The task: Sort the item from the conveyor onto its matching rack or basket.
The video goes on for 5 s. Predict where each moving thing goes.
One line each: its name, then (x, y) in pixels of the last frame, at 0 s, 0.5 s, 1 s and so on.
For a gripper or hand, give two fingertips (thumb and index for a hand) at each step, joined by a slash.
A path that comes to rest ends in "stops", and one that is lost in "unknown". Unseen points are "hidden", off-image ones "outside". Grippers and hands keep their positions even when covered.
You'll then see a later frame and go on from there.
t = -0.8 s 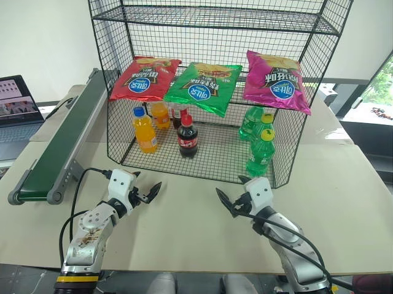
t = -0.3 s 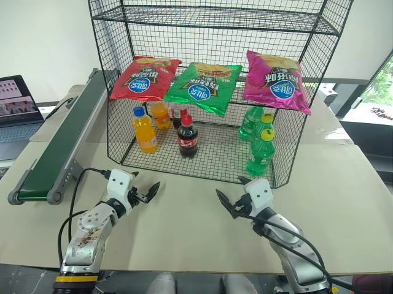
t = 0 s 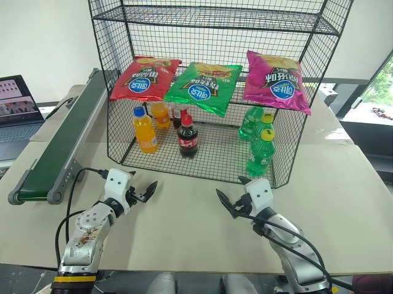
orange soda bottle with blue cap: (145, 130) (145, 130) (123, 102) (100, 74) (85, 70) (75, 83) (64, 97) (47, 116) (30, 141) (16, 164) (48, 164)
left gripper: (136, 171)/(158, 181) (136, 170)/(158, 179) (136, 170)/(158, 179) (136, 170)/(157, 179) (113, 169)/(136, 176) (56, 166)/(84, 166) (0, 164)/(32, 157) (0, 160)/(33, 154) (0, 160)/(31, 153) (0, 156)/(23, 149) (35, 145)/(60, 142)
right gripper: (216, 189)/(238, 177) (216, 187)/(238, 175) (215, 186)/(237, 175) (214, 186)/(237, 174) (204, 183)/(224, 167) (180, 175)/(195, 150) (157, 167)/(165, 132) (154, 170)/(161, 131) (154, 171)/(160, 132) (154, 171)/(160, 132) (169, 168)/(181, 136)
human hand: outside (139, 116)/(157, 119) (118, 88)/(134, 89) (96, 60)/(112, 59) (80, 47)/(96, 42) outside outside outside outside outside outside

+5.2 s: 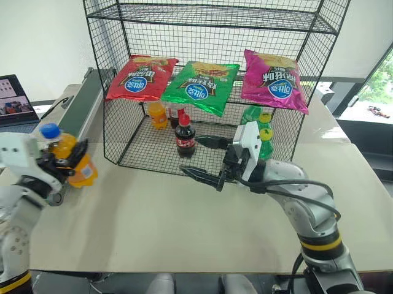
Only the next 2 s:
orange soda bottle with blue cap: (71, 157) (123, 139) (144, 130) stops
left gripper: (59, 140)/(87, 139) (112, 125)/(136, 125) (132, 116)/(154, 116) (128, 120)/(153, 120) (124, 126)/(152, 126)
right gripper: (179, 167)/(194, 138) (186, 165)/(205, 141) (192, 161)/(213, 141) (191, 157)/(213, 137) (189, 155)/(211, 135)

